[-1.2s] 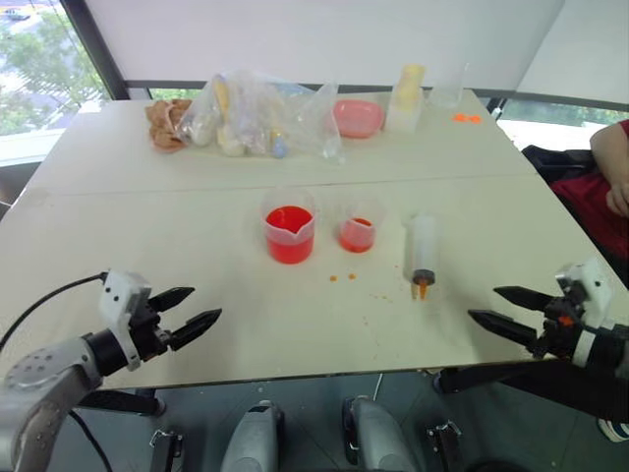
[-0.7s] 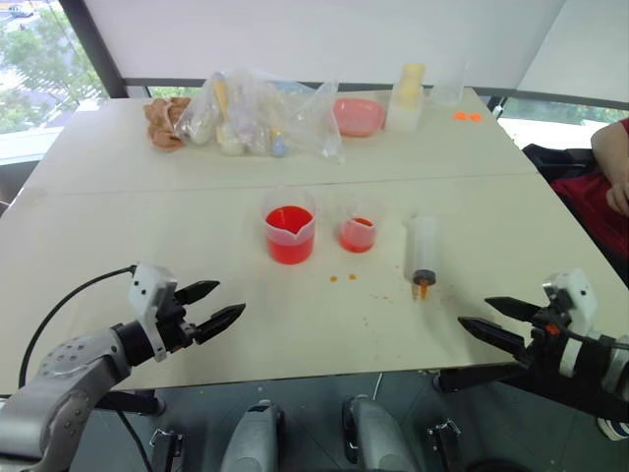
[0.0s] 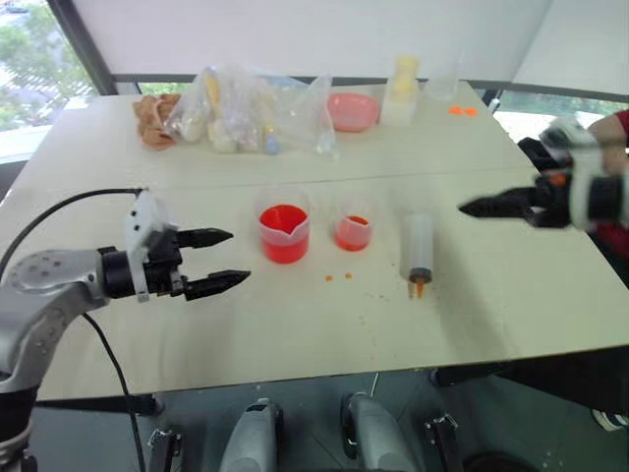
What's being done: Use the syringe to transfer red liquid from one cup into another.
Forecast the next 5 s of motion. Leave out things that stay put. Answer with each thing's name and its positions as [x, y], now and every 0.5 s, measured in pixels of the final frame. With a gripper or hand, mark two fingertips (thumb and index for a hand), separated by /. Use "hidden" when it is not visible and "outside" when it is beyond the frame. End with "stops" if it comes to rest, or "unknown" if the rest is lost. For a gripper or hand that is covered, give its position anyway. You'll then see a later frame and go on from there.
clear syringe with orange tip: [421, 244] [425, 245] [431, 246] [371, 190] [294, 118] [274, 137] [265, 164] [272, 169] [278, 167] [274, 161] [263, 147]
left gripper: [234, 235]/[252, 272] [260, 233]/[278, 274] [264, 235]/[284, 276] [233, 202]/[256, 236] [193, 162]/[220, 189] [192, 106]/[224, 138] [217, 75]/[250, 114] [250, 98]/[265, 123] [271, 107]/[270, 117] [267, 94]/[266, 105] [247, 91]/[256, 110]
right gripper: [458, 208]/[476, 201] [421, 215]/[455, 219] [414, 237]/[442, 237] [351, 183]/[378, 175] [274, 112]/[300, 96] [255, 133]/[281, 117] [249, 165]/[274, 150] [256, 171]/[281, 156] [262, 167]/[288, 155] [258, 162]/[285, 152] [248, 153]/[275, 140]

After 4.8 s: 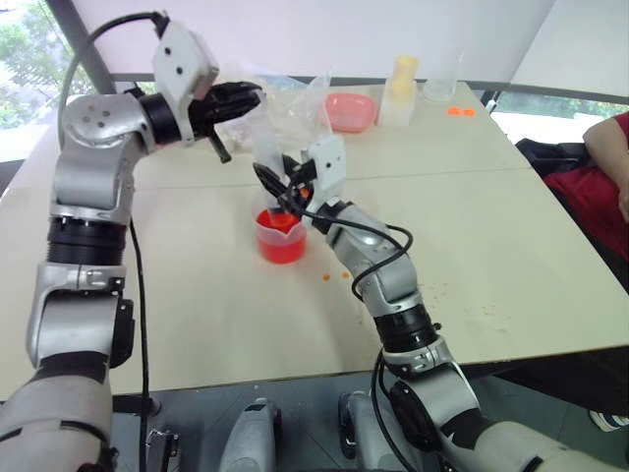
clear syringe with orange tip: [268, 157] [255, 132] [366, 77] [379, 136] [371, 144] [371, 146] [367, 148] [363, 151] [374, 136] [416, 107] [443, 214]
left gripper: [261, 88]/[260, 99] [225, 94]/[250, 125] [217, 101]/[242, 122] [294, 74]/[317, 102] [351, 46]/[374, 84] [375, 62]/[381, 81] [379, 72]/[377, 84] [370, 82]/[374, 96] [361, 81]/[376, 106] [319, 96]/[342, 131] [312, 229]/[326, 275]
right gripper: [254, 163]/[280, 153] [241, 137]/[268, 120] [347, 69]/[385, 65] [362, 131]/[394, 125] [355, 139]/[386, 135] [355, 144]/[386, 139] [349, 147]/[380, 142] [347, 146]/[377, 140] [360, 125]/[392, 122] [403, 86]/[438, 86] [429, 199]/[448, 198]
human hand: [627, 204]/[627, 221] [627, 200]/[623, 216] [627, 205]/[627, 220] [627, 203]/[627, 218] [627, 204]/[627, 220] [627, 204]/[627, 220] [627, 203]/[627, 220] [627, 203]/[627, 218] [627, 200]/[624, 215] [622, 192]/[609, 206] outside

